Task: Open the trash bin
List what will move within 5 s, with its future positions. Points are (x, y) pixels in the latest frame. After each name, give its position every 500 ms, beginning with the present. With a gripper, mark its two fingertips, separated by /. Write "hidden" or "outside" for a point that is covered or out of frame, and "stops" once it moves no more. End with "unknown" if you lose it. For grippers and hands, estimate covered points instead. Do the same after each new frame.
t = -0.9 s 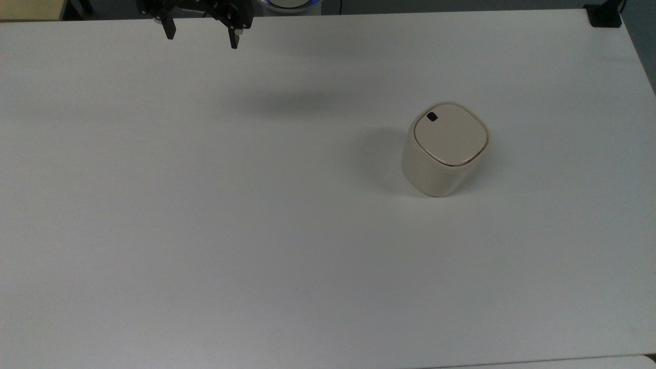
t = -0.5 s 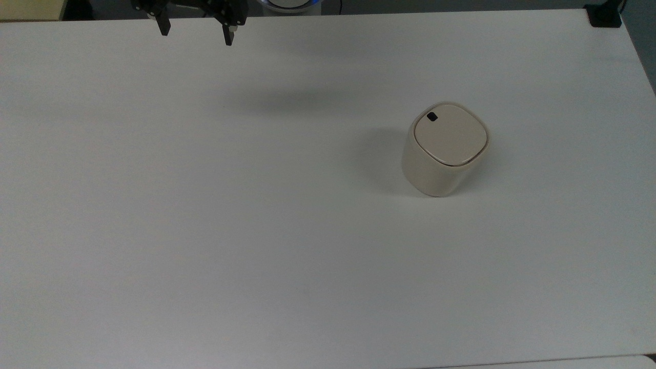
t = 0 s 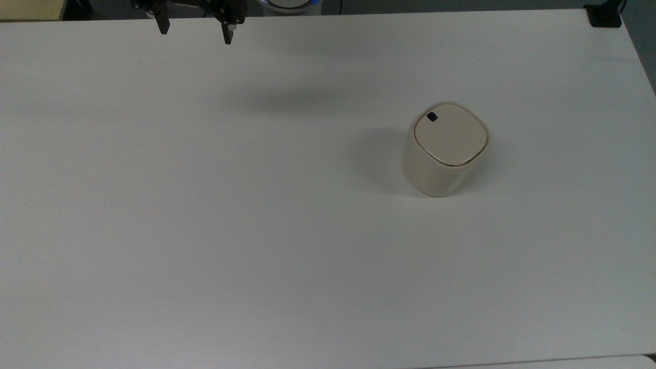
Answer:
gripper: (170, 31)/(227, 40) (174, 32)/(232, 40) (181, 33)/(238, 39) (187, 37)/(244, 43) (194, 42)/(239, 45) (235, 58)/(247, 57) (322, 65)/(326, 63) (394, 68)/(394, 68) (434, 103)/(434, 103) (442, 124)/(443, 124) (445, 122)/(445, 122)

